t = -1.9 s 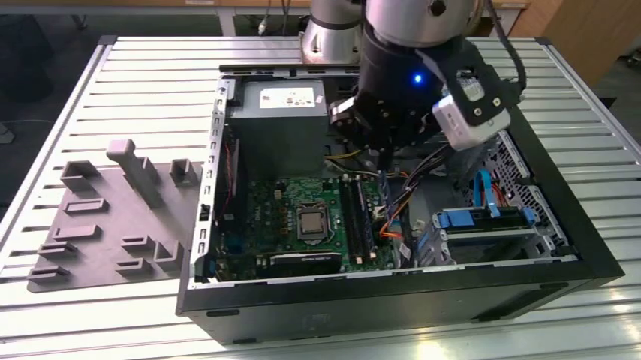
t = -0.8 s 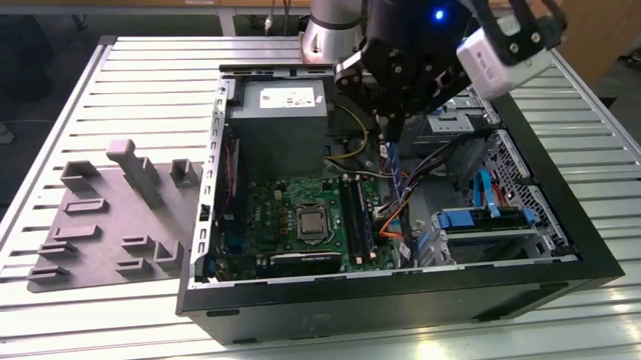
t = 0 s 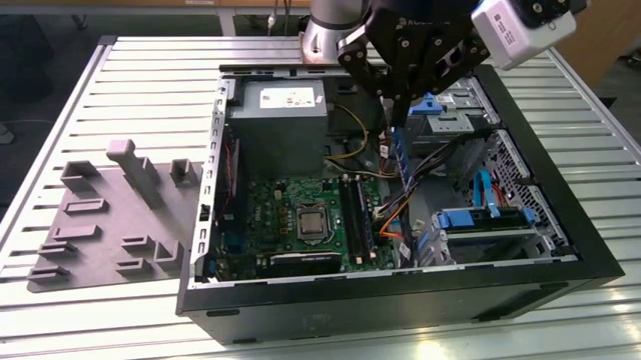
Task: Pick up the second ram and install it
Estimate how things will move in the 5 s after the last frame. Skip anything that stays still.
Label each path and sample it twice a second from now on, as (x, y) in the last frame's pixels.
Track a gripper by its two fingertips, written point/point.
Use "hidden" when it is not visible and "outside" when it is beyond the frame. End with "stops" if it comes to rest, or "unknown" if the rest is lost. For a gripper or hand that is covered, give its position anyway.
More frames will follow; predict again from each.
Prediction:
gripper: (397, 126)/(395, 126) (396, 126)/(395, 127) (396, 127)/(394, 127) (396, 128)/(394, 128) (396, 129)/(394, 129) (395, 130)/(393, 130) (395, 131)/(393, 131) (395, 132)/(393, 132) (394, 133)/(393, 133) (394, 133)/(392, 133) (392, 139)/(391, 139)

